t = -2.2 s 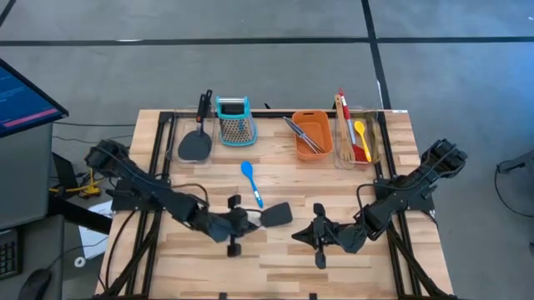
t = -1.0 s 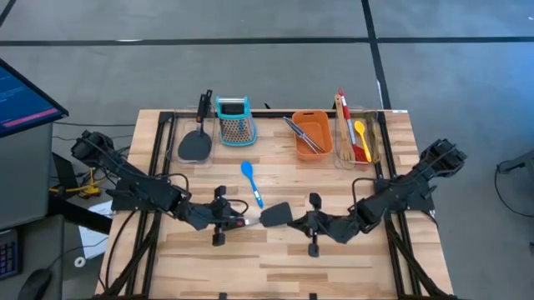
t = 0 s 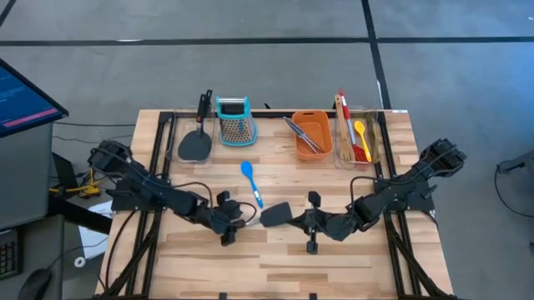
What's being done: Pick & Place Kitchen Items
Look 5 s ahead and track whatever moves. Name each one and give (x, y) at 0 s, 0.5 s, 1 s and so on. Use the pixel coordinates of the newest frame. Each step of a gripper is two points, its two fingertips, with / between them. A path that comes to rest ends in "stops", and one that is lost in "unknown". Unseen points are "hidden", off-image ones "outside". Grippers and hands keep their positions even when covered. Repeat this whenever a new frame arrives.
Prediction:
black spatula with red-accented handle: (255, 220) (255, 220) (257, 221) (252, 197) (220, 136) (187, 105) (182, 111) (183, 117) (188, 125) stops
robot's left gripper: (243, 214)/(245, 226) (242, 220)/(244, 233) (243, 223)/(244, 227) (250, 213)/(250, 217) (210, 139)/(213, 142) (183, 115)/(187, 116) (179, 124)/(182, 124) (181, 129)/(185, 129) (185, 125)/(194, 126) (211, 133)/(212, 134) (231, 175)/(231, 175)

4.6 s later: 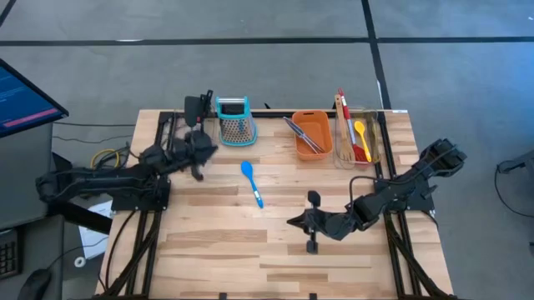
robot's left gripper: (217, 143)/(217, 143) (235, 179)/(235, 179) (233, 194)/(233, 194) (227, 204)/(227, 204) stops
robot's right gripper: (288, 222)/(288, 222) (284, 212)/(284, 212) (267, 202)/(267, 202) (242, 195)/(242, 195) (248, 183)/(252, 179) (250, 183)/(255, 178) (250, 187)/(253, 183) (254, 188)/(256, 185) stops

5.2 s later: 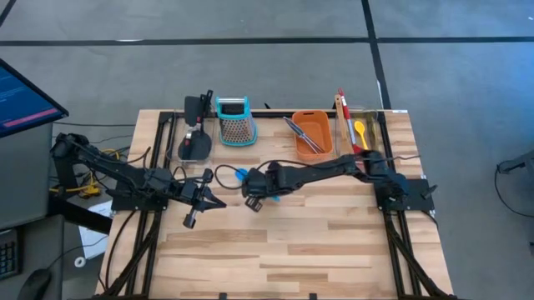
blue spoon: (256, 184) (279, 163) (316, 143) (343, 132) (353, 123) (355, 125) (357, 129) (359, 134) (361, 138) stops
robot's right gripper: (258, 187)/(259, 186) (281, 167)/(282, 166) (318, 149)/(319, 148) (341, 135)/(342, 134) (350, 127)/(351, 127) (353, 129)/(355, 129) (352, 132)/(353, 132) (348, 133)/(353, 133) (334, 121)/(339, 120) (316, 140)/(319, 138) (298, 150)/(298, 149)

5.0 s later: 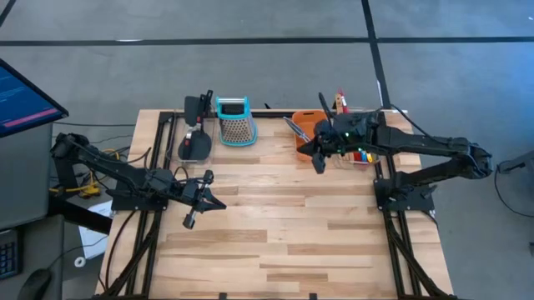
robot's left gripper: (226, 208)/(226, 208) (226, 208)/(226, 208) (226, 207)/(226, 208) (220, 191)/(220, 191) (199, 172)/(199, 172) (191, 167)/(191, 167) (190, 162)/(190, 162) stops
robot's right gripper: (298, 150)/(298, 149) (288, 170)/(288, 170) (275, 180)/(275, 180) (287, 176)/(287, 176) (306, 169)/(306, 169) (317, 166)/(317, 166) (324, 163)/(324, 163) (335, 156)/(335, 156) (346, 155)/(346, 155) (350, 156)/(350, 156) (361, 155)/(361, 155)

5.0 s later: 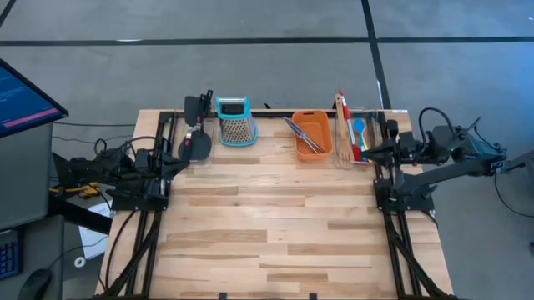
robot's left gripper: (190, 162)/(190, 162) (190, 162)/(190, 162) (190, 162)/(190, 162) (190, 162)/(190, 162) (190, 162)/(190, 162) (190, 166)/(190, 166) (201, 191)/(201, 191) (205, 195)/(205, 195) stops
robot's right gripper: (361, 155)/(361, 155) (360, 160)/(360, 160) (349, 167)/(349, 167) (339, 176)/(339, 176) stops

